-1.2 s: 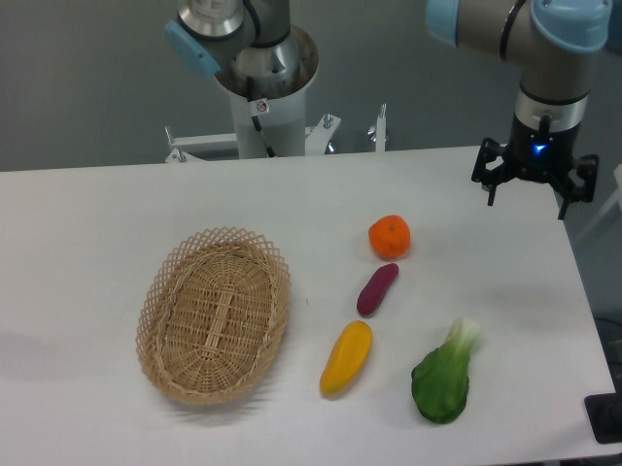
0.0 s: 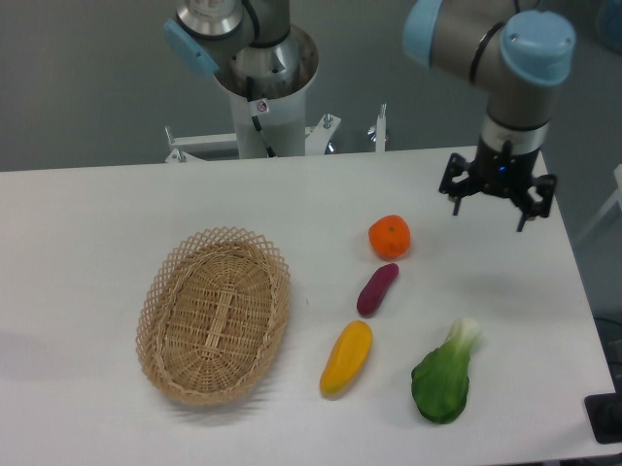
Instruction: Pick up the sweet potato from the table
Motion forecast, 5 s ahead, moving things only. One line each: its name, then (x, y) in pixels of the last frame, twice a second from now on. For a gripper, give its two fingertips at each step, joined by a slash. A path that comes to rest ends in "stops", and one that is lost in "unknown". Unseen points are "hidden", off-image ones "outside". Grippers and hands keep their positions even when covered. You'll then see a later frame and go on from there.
purple sweet potato: (377, 289) (377, 289) (377, 289) (377, 289) (373, 289) (371, 289) (384, 289) (430, 281) (488, 260) (522, 233) (525, 230)
gripper: (518, 225)/(459, 211) (455, 246)/(402, 233) (408, 275)/(360, 258) (391, 293)/(347, 272) (386, 295)/(351, 278) (381, 295)/(359, 284) (385, 293)/(373, 288) (434, 291)/(422, 286) (503, 263)/(490, 258) (532, 235)/(518, 230) (532, 235)/(518, 230)

